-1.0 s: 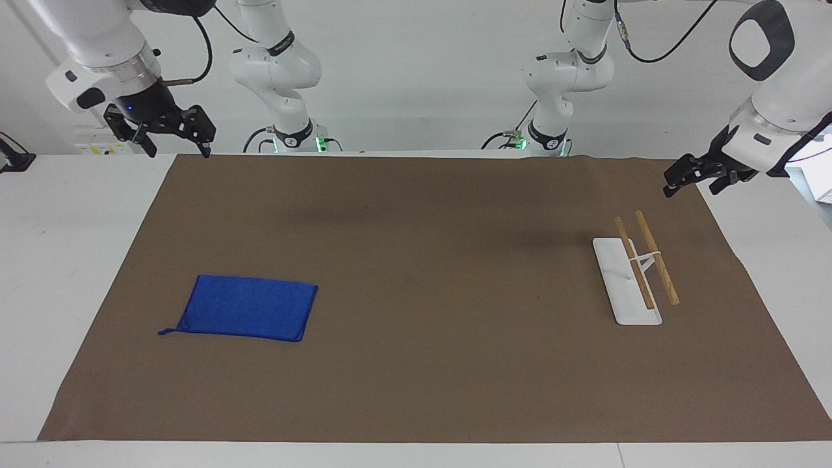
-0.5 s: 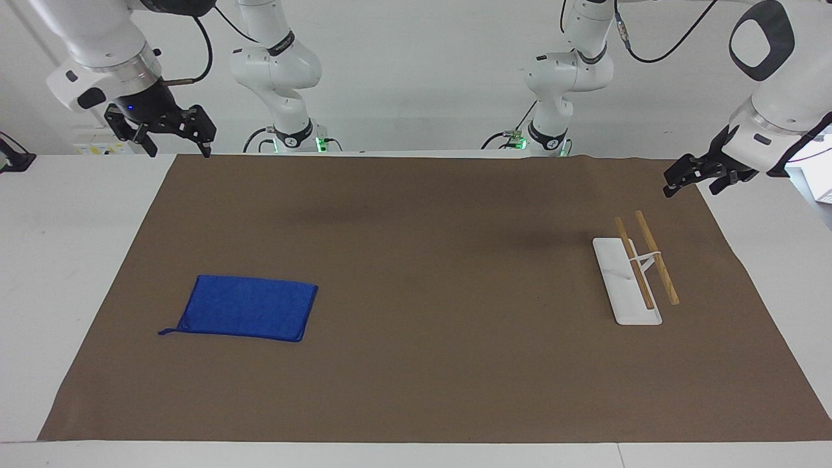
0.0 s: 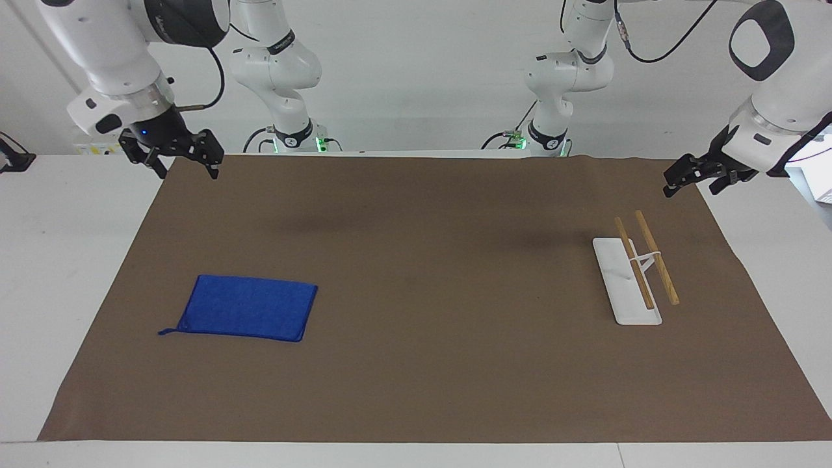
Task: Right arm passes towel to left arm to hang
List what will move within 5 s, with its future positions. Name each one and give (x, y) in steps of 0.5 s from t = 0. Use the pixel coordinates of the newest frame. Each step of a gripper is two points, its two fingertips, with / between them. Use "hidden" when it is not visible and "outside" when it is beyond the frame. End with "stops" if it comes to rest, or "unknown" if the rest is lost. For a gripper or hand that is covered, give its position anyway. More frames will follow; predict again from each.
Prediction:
blue towel: (248, 307) (248, 307) (248, 307) (248, 307) (248, 306) (258, 299) (275, 288) (355, 249) (426, 223) (448, 218) (451, 219)
robot's left gripper: (672, 192)/(715, 189) (672, 192)/(715, 189) (672, 192)/(715, 189) (672, 192)/(715, 189) (672, 192)/(715, 189) (672, 192)/(715, 189) (672, 192)/(715, 189) (640, 228)/(667, 207) (550, 237)/(562, 209) (502, 238)/(509, 208) (494, 232)/(499, 215)
robot's right gripper: (165, 175)/(213, 176) (207, 245)/(248, 244) (224, 286)/(261, 285) (229, 296)/(265, 295) (238, 298)/(260, 297) (248, 296)/(251, 296) (260, 271)/(264, 270) (336, 235)/(339, 236) (421, 211)/(423, 212) (439, 207)/(441, 209) (444, 209)/(446, 211)

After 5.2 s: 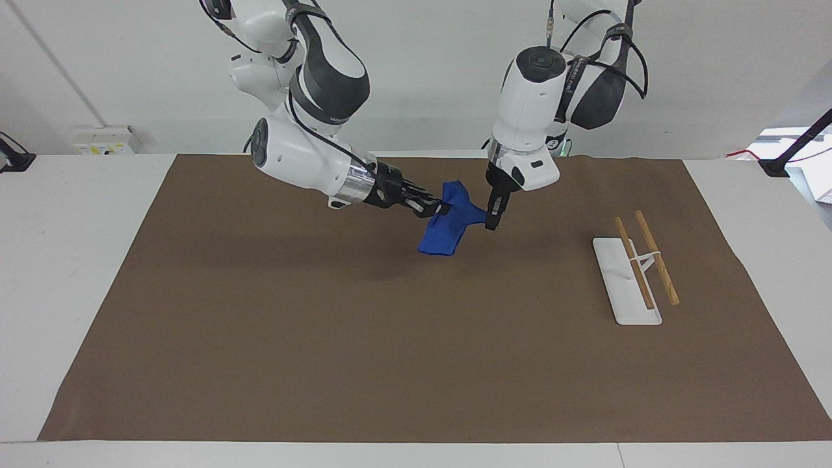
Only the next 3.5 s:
blue towel: (451, 220) (452, 220) (504, 233) (581, 242) (639, 241) (644, 255) (637, 257) (637, 257)
robot's left gripper: (492, 229)/(495, 217) (493, 225)/(493, 224) (521, 222)/(521, 221) (609, 216)/(609, 215) (723, 220)/(723, 220) (730, 230)/(738, 219) (680, 216)/(708, 200) (663, 168)/(706, 163)
robot's right gripper: (445, 208)/(447, 210) (446, 208)/(448, 210) (441, 206)/(449, 213) (346, 234)/(379, 242) (216, 225)/(260, 231) (157, 152)/(206, 160) (151, 161)/(202, 165) (153, 162)/(203, 166)

